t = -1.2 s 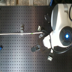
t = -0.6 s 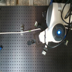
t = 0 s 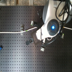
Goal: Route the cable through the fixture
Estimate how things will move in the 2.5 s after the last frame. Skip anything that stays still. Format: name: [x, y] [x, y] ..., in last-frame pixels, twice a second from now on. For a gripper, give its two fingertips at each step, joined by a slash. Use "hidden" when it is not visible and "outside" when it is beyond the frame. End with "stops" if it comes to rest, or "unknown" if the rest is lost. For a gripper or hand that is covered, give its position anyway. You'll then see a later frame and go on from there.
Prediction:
white cable: [39, 28] [38, 31] [38, 31] [38, 30] [37, 30] [37, 29]
robot's right gripper: [45, 31]/[46, 31] [41, 31]/[42, 31] [41, 31]/[42, 31] [41, 31]/[42, 30] [41, 30]/[41, 30] [40, 29]/[40, 29]

